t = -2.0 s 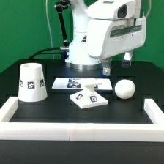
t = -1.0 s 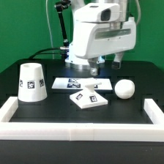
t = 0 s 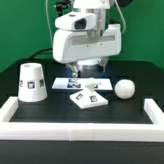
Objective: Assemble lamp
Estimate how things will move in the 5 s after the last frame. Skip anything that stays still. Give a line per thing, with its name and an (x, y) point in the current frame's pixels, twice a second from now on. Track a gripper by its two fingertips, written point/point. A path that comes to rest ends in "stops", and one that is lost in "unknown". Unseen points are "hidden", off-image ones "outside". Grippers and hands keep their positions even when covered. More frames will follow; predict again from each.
white square lamp base: (89, 95) (89, 95) (89, 95) (89, 95) (89, 95) (89, 96) (92, 101) (98, 108) (103, 109) (116, 112) (132, 115)
gripper: (79, 77)/(98, 73) (76, 80)/(98, 76) (77, 81)/(99, 77) (78, 86)/(99, 82) (80, 86)/(97, 83) (81, 86)/(96, 83) (84, 91)/(100, 87) (89, 99)/(107, 95) (90, 99)/(108, 96) (104, 101)/(126, 99) (125, 104)/(147, 102)

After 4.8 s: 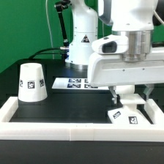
white square lamp base: (130, 114) (136, 116) stops
gripper: (118, 102)/(139, 101) (125, 105)/(148, 103) (126, 106)/(149, 104) (122, 105)/(151, 103) (117, 90)/(144, 88) (121, 85)/(145, 83) (115, 81)/(141, 81) (115, 80)/(139, 82) (112, 80)/(135, 82) (109, 79)/(132, 81) (111, 79)/(135, 82)

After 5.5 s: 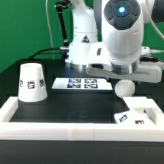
white lamp bulb: (125, 89) (125, 89) (125, 89) (125, 89) (125, 87) (126, 78) (127, 75) (126, 74) (125, 70) (121, 70) (119, 66)
gripper: (112, 81)/(135, 84) (112, 86)/(135, 88) (113, 88)/(136, 90) (113, 90)/(136, 92) (115, 90)/(134, 92) (115, 83)/(135, 84) (116, 75)/(137, 75) (114, 81)/(136, 80) (111, 70)/(135, 68) (110, 73)/(133, 72) (107, 65)/(131, 64)

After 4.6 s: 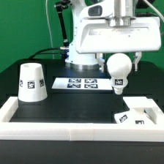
white lamp bulb: (119, 71) (119, 65) (122, 59) (127, 59) (134, 63) (138, 69) (140, 74) (140, 79) (139, 81) (137, 81) (135, 81)
gripper: (106, 72)/(130, 71) (107, 65)/(131, 65) (108, 58)/(133, 58) (110, 57)/(134, 58) (124, 61)/(148, 62) (126, 65)/(149, 66) (128, 71)/(150, 71) (128, 76)/(150, 76) (128, 78)/(150, 78) (124, 76)/(151, 76) (125, 67)/(152, 67)

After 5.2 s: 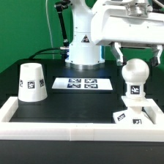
white square lamp base: (135, 116) (135, 116) (135, 116) (135, 116) (136, 116) stops
white lamp bulb: (135, 81) (135, 81) (136, 81) (136, 81) (137, 82) (139, 82) (139, 83) (139, 83) (139, 83) (138, 84) (140, 84)
gripper: (124, 64)/(151, 65) (126, 70)/(152, 69) (125, 74)/(150, 70) (125, 76)/(148, 73) (126, 76)/(148, 73) (126, 75)/(152, 75) (126, 75)/(152, 76) (130, 74)/(148, 78) (134, 74)/(141, 79) (136, 73)/(135, 81) (136, 73)/(139, 81)

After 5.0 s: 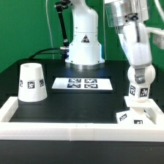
white lamp bulb: (140, 84) (140, 84) (140, 84) (140, 84) (140, 84) (140, 84) (138, 84) (137, 85) (138, 85) stops
gripper: (136, 73)/(139, 81) (132, 72)/(152, 79) (128, 74)/(156, 77) (124, 78)/(156, 77) (130, 79)/(158, 75) (132, 81)/(152, 74) (137, 83)/(144, 76) (138, 84)/(138, 76) (137, 83)/(138, 77) (133, 82)/(147, 78) (129, 81)/(150, 79)

